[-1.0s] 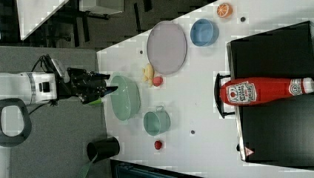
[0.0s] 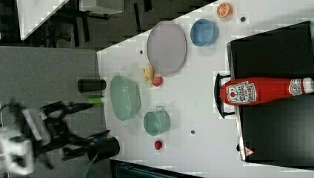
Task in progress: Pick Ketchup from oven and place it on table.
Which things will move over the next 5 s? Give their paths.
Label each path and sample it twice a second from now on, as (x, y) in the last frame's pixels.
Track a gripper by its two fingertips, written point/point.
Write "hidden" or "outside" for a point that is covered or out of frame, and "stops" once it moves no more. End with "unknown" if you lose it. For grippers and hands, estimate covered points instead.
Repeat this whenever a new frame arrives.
red ketchup bottle: (265, 90) (265, 90) (265, 90) (265, 90) (238, 86) (181, 77) (124, 69) (138, 85) (165, 91) (191, 97) (194, 97)
black robot gripper: (94, 104)/(110, 131) (176, 90)/(186, 122) (204, 85)/(213, 114) (232, 80)/(239, 107) (221, 75)/(227, 99) (166, 71)/(175, 92) (111, 66)/(123, 84) (126, 83)/(136, 97) (151, 86)/(161, 100) (176, 89)/(186, 104) (154, 86)/(165, 102)

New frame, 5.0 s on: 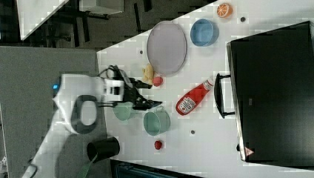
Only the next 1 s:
black robot gripper: (152, 86)/(162, 102) (135, 84)/(145, 102) (118, 82)/(128, 102)

